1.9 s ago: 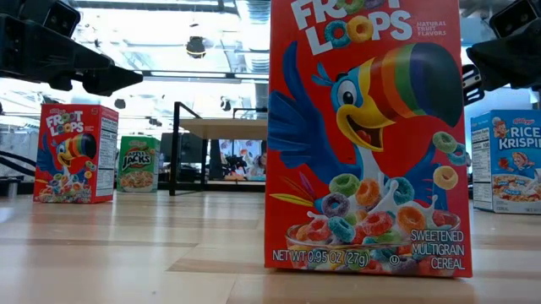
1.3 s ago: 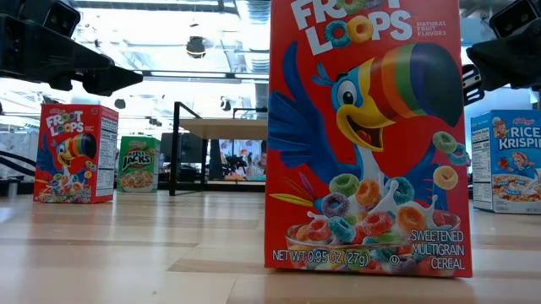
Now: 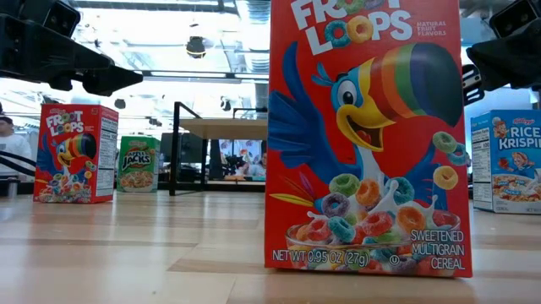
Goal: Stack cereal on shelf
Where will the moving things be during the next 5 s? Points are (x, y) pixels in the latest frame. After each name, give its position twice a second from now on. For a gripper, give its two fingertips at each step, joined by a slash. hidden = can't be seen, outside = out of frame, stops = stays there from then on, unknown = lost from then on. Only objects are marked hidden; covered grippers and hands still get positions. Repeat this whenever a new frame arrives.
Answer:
robot's left gripper: (141, 78)/(109, 66) (141, 78)/(109, 66) (141, 78)/(109, 66) (141, 78)/(108, 66) (141, 78)/(109, 65) (141, 75)/(109, 60) (142, 73)/(111, 62) (142, 65)/(111, 45) (143, 47)/(113, 23) stops
robot's right gripper: (470, 58)/(462, 63) (470, 58)/(462, 63) (470, 56)/(462, 61) (468, 48)/(460, 53) (468, 14)/(460, 21) outside/(443, 0) outside outside outside outside (462, 27)/(451, 49)

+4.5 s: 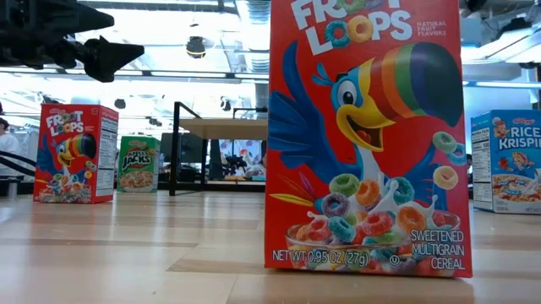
robot's right gripper: outside (462, 27)/(451, 49) (493, 63)/(480, 81) (514, 68)/(487, 88) (519, 88)/(491, 103) (526, 104)/(497, 115) (525, 117)/(496, 124) (532, 119)/(501, 127) (535, 117)/(505, 126) outside/(514, 124) (539, 114)/(509, 125)

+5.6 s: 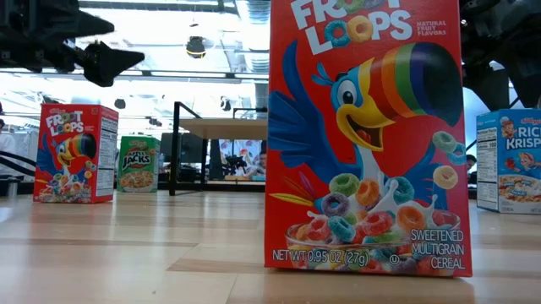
blue Rice Krispies cereal box: (519, 161) (519, 161) (519, 161) (519, 161) (519, 161) (517, 161) (516, 161) (513, 156) (493, 132) (461, 95) hidden
robot's left gripper: (143, 56)/(113, 31) (141, 81)/(109, 63) stops
robot's right gripper: (536, 116)/(504, 126) (536, 115)/(504, 126) (536, 115)/(504, 126) outside/(510, 125) (539, 114)/(497, 128) (531, 125)/(492, 135) (530, 133)/(496, 140) (525, 133)/(503, 138) (505, 108)/(487, 115) (447, 62)/(435, 72) (390, 43)/(384, 49)

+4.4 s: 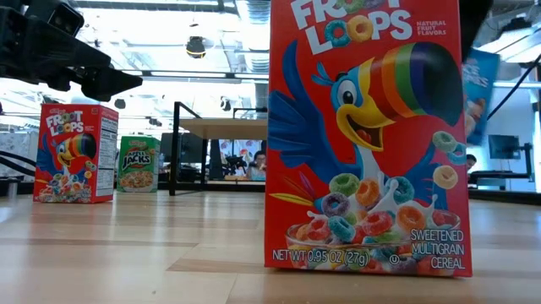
robot's right gripper: (461, 71)/(448, 80) (398, 44)/(391, 51) (363, 50)/(361, 53) (365, 67)/(365, 68) (365, 80)/(362, 81) (364, 79)/(361, 81) (363, 78)/(361, 81) (364, 80)/(362, 82) (359, 79)/(357, 81) (364, 79)/(363, 81) (363, 76)/(367, 84)

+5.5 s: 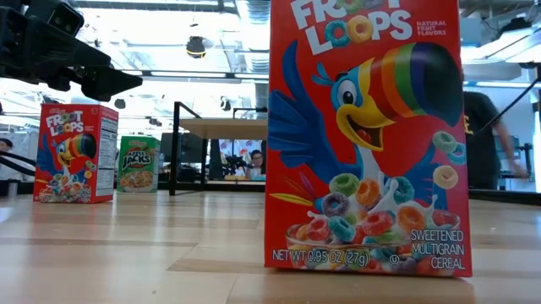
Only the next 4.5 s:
robot's right gripper: (358, 78)/(363, 90) (345, 90)/(352, 99) (345, 99)/(354, 106) (348, 102)/(357, 108) (335, 108)/(346, 115) (329, 106)/(340, 112) (339, 107)/(350, 115) (341, 109)/(352, 115) (337, 107)/(349, 113) (333, 102)/(347, 109)

